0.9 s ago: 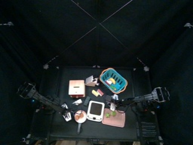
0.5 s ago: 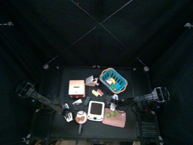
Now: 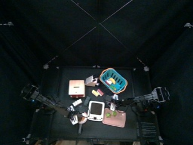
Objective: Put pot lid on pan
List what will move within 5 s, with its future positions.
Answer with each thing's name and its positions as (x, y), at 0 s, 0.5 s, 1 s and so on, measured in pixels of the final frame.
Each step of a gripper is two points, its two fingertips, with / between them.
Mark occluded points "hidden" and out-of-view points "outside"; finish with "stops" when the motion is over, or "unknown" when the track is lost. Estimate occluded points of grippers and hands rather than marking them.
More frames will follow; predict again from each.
toy frying pan with gray handle: (81, 120) (81, 120) (81, 120) (81, 120) (81, 120) (81, 120) (81, 120) (81, 120) (81, 119) (80, 117) (78, 115)
robot's left gripper: (76, 114)/(77, 119) (80, 115)/(81, 120) (82, 114)/(83, 120) (81, 115)/(82, 120) (82, 115)/(83, 120) (81, 114)/(82, 120) (81, 115)/(82, 120) (81, 115)/(82, 121) (81, 114)/(82, 120) (78, 111)/(80, 116) (78, 110)/(79, 115)

